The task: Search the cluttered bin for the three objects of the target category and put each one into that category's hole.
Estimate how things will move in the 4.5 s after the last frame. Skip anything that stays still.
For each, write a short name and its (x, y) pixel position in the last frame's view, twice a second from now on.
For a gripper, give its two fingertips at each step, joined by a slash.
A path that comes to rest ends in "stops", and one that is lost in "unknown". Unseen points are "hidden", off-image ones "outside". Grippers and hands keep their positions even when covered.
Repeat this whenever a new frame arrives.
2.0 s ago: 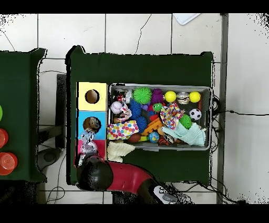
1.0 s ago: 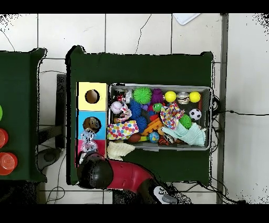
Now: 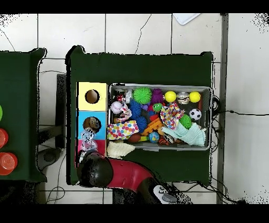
gripper: (86, 151)/(95, 153) (86, 151)/(95, 152) (86, 151)/(95, 152) (86, 151)/(94, 152) (85, 150)/(94, 152) (85, 150)/(94, 151) (85, 150)/(94, 151) (85, 139)/(94, 140) (86, 133)/(95, 134) (88, 133)/(97, 135)

